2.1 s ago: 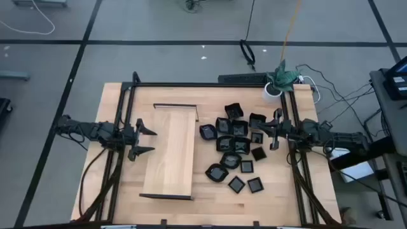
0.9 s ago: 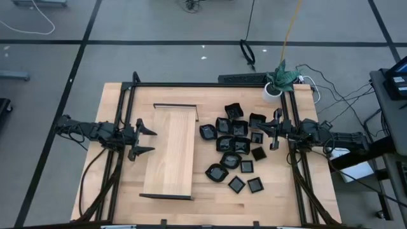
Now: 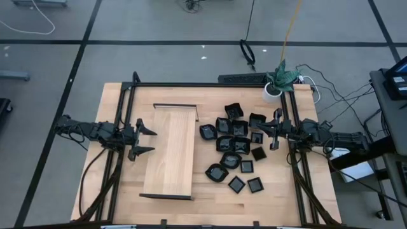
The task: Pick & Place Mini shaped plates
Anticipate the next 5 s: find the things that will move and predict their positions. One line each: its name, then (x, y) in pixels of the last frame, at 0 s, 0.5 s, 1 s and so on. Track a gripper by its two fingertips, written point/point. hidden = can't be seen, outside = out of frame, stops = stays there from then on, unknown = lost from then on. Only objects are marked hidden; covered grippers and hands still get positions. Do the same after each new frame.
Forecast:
robot's right gripper: (256, 127)/(256, 127) (256, 127)/(256, 127) (256, 127)/(256, 127) (256, 127)/(256, 127) (256, 127)/(256, 127) (256, 127)/(256, 127) (256, 127)/(256, 127) (256, 127)/(256, 127) (259, 125)/(259, 124) (258, 125)/(258, 125) (256, 119)/(257, 115)

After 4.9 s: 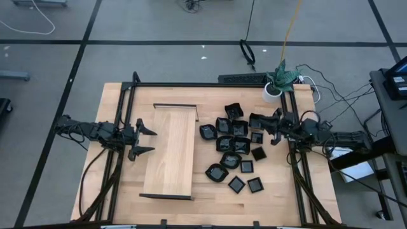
black square mini bowl: (257, 121) (257, 121) (257, 121) (257, 121) (258, 122) (256, 121) (254, 120) (246, 106) (236, 116) (222, 126) (218, 124)
robot's left gripper: (157, 135)/(155, 149) (157, 135)/(155, 149) (157, 135)/(155, 149) (157, 135)/(155, 149) (157, 135)/(155, 149) (157, 135)/(155, 149) (157, 135)/(155, 149) (157, 135)/(155, 149) (155, 131)/(153, 146) (154, 128)/(151, 143) (158, 125)/(158, 138)
robot's right gripper: (258, 120)/(259, 117) (254, 116)/(262, 111) (262, 124)/(271, 122) (261, 121)/(268, 121) (260, 120)/(265, 119) (261, 119)/(263, 119) (258, 114)/(258, 114) (248, 100)/(248, 100) (241, 110)/(241, 110) (226, 116)/(226, 116) (223, 117)/(223, 117)

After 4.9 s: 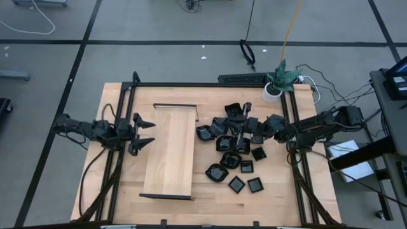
black square mini bowl: (218, 128) (216, 111) (208, 102) (208, 102) (206, 102) (190, 102) (167, 116) (162, 119) stops
robot's left gripper: (156, 125)/(155, 139) (169, 114)/(173, 127) (190, 101)/(199, 114) (196, 96)/(206, 108) (202, 101)/(203, 103) (188, 97)/(189, 97) (163, 109)/(163, 109) (158, 111)/(158, 111) (158, 115)/(159, 116) (154, 108)/(160, 116) (148, 91)/(155, 101)
robot's right gripper: (223, 119)/(223, 119) (222, 104)/(222, 104) (216, 97)/(216, 97) (215, 98)/(215, 98) (213, 102)/(213, 101) (213, 110)/(221, 101) (228, 99)/(239, 90) stops

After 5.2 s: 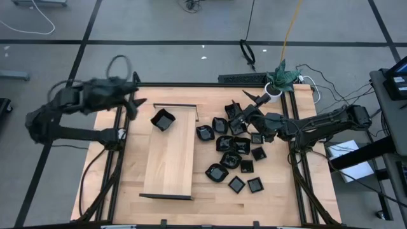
black square mini bowl: (238, 127) (238, 127) (238, 127) (238, 127) (238, 127) (238, 128) (238, 129) (230, 120) (221, 108) (206, 108) (198, 104)
robot's left gripper: (140, 89)/(147, 99) (151, 110)/(152, 122) (157, 111)/(158, 124) (158, 111)/(159, 124) (158, 111)/(159, 124) (158, 111)/(159, 124) (158, 111)/(159, 124) (160, 112)/(161, 125) (178, 112)/(180, 124) (191, 104)/(195, 117) (191, 103)/(195, 115)
robot's right gripper: (233, 100)/(243, 91) (233, 111)/(240, 103) (242, 119)/(249, 113) (241, 124)/(248, 119) (240, 124)/(244, 120) (242, 125)/(246, 122) (241, 125)/(242, 124) (236, 114)/(236, 114) (230, 101)/(230, 101) (214, 105)/(214, 105) (205, 103)/(205, 103)

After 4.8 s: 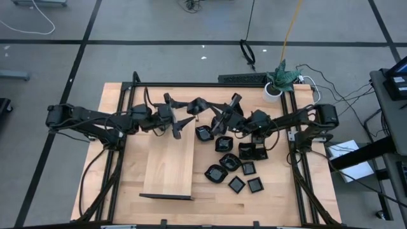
black square mini bowl: (198, 106) (197, 101) (192, 102) (178, 102) (159, 115) (162, 118) (162, 118) (162, 118) (162, 120) (163, 125) (163, 125)
robot's left gripper: (192, 104)/(195, 116) (187, 97)/(192, 105) (187, 100)/(187, 100) (169, 94)/(169, 94) (156, 106)/(156, 106) (159, 108)/(159, 108) (155, 106)/(159, 112) (156, 93)/(161, 102) (159, 101)/(162, 106) (163, 93)/(165, 98) (157, 99)/(158, 104)
robot's right gripper: (207, 103)/(207, 103) (207, 101)/(207, 101) (203, 110)/(205, 108) (212, 106)/(220, 99) (225, 106)/(229, 98) (226, 107)/(230, 99) (226, 107)/(230, 99) (226, 108)/(230, 99) (226, 108)/(230, 99) (227, 108)/(231, 99) (235, 107)/(241, 100)

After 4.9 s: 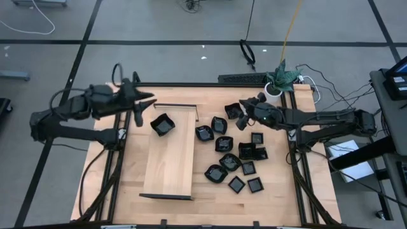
black square mini bowl: (234, 111) (234, 111) (234, 111) (234, 111) (233, 107) (223, 99) (212, 97) (208, 99) (207, 100) (205, 101) (198, 103)
robot's left gripper: (156, 95)/(158, 99) (161, 108)/(162, 113) (164, 110)/(165, 114) (165, 110)/(166, 114) (165, 110)/(166, 114) (174, 104)/(178, 115) (194, 100)/(198, 112) (196, 99)/(200, 110) (196, 95)/(199, 103) (200, 97)/(202, 103) (195, 96)/(195, 96)
robot's right gripper: (234, 107)/(240, 101) (239, 105)/(245, 101) (236, 109)/(242, 105) (238, 108)/(241, 106) (238, 105)/(238, 105) (231, 87)/(231, 87) (221, 96)/(221, 96) (218, 99)/(218, 99) (218, 100)/(218, 100) (217, 101)/(217, 101) (211, 111)/(215, 105)

